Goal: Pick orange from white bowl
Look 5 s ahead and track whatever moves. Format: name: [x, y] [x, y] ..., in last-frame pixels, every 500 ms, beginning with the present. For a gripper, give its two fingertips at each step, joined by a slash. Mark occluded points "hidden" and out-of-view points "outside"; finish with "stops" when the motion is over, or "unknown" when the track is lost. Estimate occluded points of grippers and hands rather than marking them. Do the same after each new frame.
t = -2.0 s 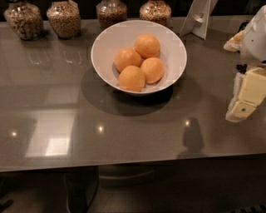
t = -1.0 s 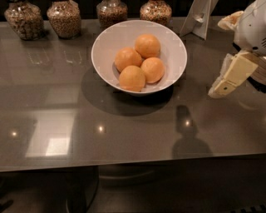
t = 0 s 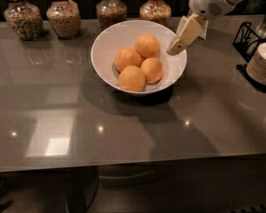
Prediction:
robot gripper: [168, 53]/[182, 0] [167, 54]/[179, 0] [161, 55]/[169, 0] [156, 56]/[161, 3] [151, 55]/[154, 12] [148, 53]/[151, 19] [145, 55]/[148, 22] [144, 55]/[147, 24] [143, 57]/[147, 26] [144, 58]/[148, 27] [144, 58]/[148, 28]

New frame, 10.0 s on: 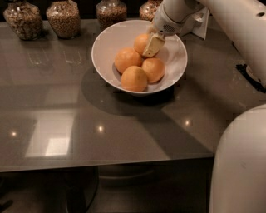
robot gripper: [145, 57]/[147, 32] [146, 55]/[149, 31] [144, 51]/[147, 28] [147, 29]/[146, 23] [149, 18]/[147, 14] [148, 19]/[145, 15] [150, 24]/[147, 18] [152, 43]/[144, 3] [161, 56]/[146, 0] [164, 56]/[139, 0] [164, 53]/[131, 4]

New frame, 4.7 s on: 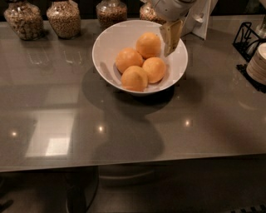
robot gripper: [165, 56]/[137, 0] [164, 51]/[127, 6] [161, 46]/[125, 15] [162, 46]/[129, 17] [163, 47]/[133, 22] [163, 49]/[135, 28] [160, 51]/[132, 32] [159, 53]/[131, 36] [160, 54]/[131, 38] [160, 54]/[133, 39] [160, 56]/[133, 41]

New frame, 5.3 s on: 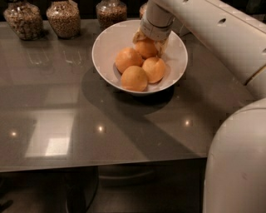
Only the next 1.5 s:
orange: [147, 47] [148, 44] [150, 38] [152, 32]
robot gripper: [159, 57]/[134, 43] [160, 54]/[135, 41] [162, 47]/[136, 34] [165, 42]/[137, 27]

